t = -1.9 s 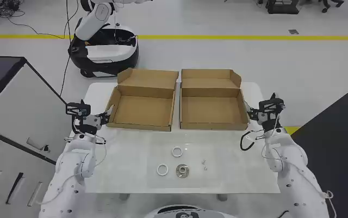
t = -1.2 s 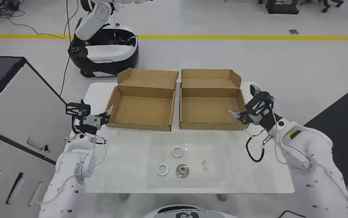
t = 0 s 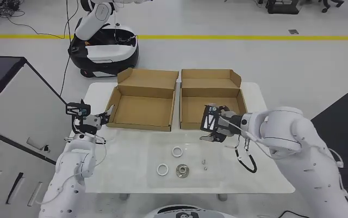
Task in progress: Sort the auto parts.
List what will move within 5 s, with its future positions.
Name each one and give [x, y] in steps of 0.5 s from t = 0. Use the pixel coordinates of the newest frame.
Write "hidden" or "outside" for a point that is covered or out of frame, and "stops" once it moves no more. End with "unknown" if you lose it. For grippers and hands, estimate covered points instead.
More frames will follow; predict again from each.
robot's right gripper: [207, 123] [209, 127] [210, 126] [205, 136] [209, 147] [206, 154] [205, 157] stops

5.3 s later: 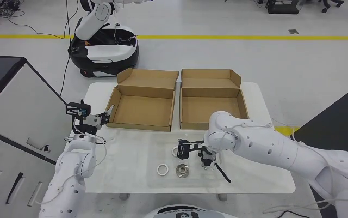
small silver bolt: [203, 162] [203, 161] [202, 160] [200, 158] [205, 155] [202, 151] [196, 148] [192, 149] [190, 150] [187, 143] [196, 131]
robot's right gripper: [205, 159] [205, 158] [205, 155] [205, 153] [211, 147] [210, 146] [203, 143] [203, 143] [200, 145] [199, 138] [208, 124]

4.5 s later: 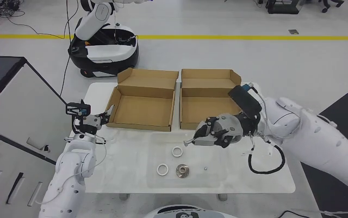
small silver bolt: [187, 143] [196, 131] [202, 131] [208, 135] [213, 138] [220, 140] [237, 143] [220, 134] [217, 131] [240, 127] [221, 126]
robot's right gripper: [199, 138] [208, 124] [208, 124] [210, 129] [223, 132] [226, 137] [246, 138] [226, 130] [213, 127] [254, 124] [224, 123]

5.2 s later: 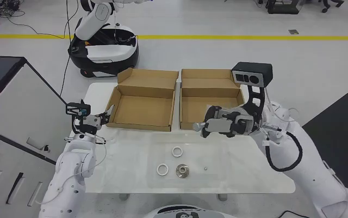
small silver bolt: [198, 126] [209, 133] [239, 145] [226, 140] [207, 132] [203, 121] [199, 109] [201, 96] [210, 81] [216, 68] [217, 78]
robot's right gripper: [208, 125] [215, 128] [239, 141] [220, 131] [214, 130] [214, 130] [213, 125] [211, 93] [224, 81] [225, 66] [222, 74]

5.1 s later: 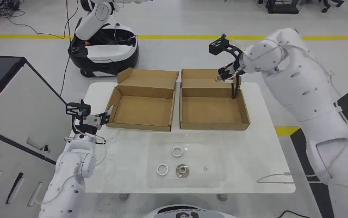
small silver bolt: [217, 80] [219, 95] [220, 104] [221, 108] [221, 110] [221, 111] [221, 111] [221, 111] [221, 111] hidden [221, 111]
robot's right gripper: [222, 76] [221, 91] [222, 99] [224, 107] [224, 108] [222, 108] [221, 101] [221, 95] [218, 107] [213, 125] [213, 131]

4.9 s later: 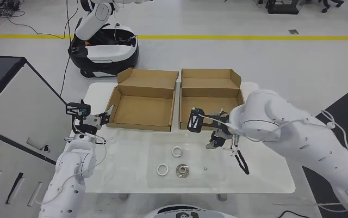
robot's right gripper: [213, 131] [213, 131] [212, 141] [216, 151] [213, 155] [209, 159] [209, 162] [207, 163] [207, 166] stops

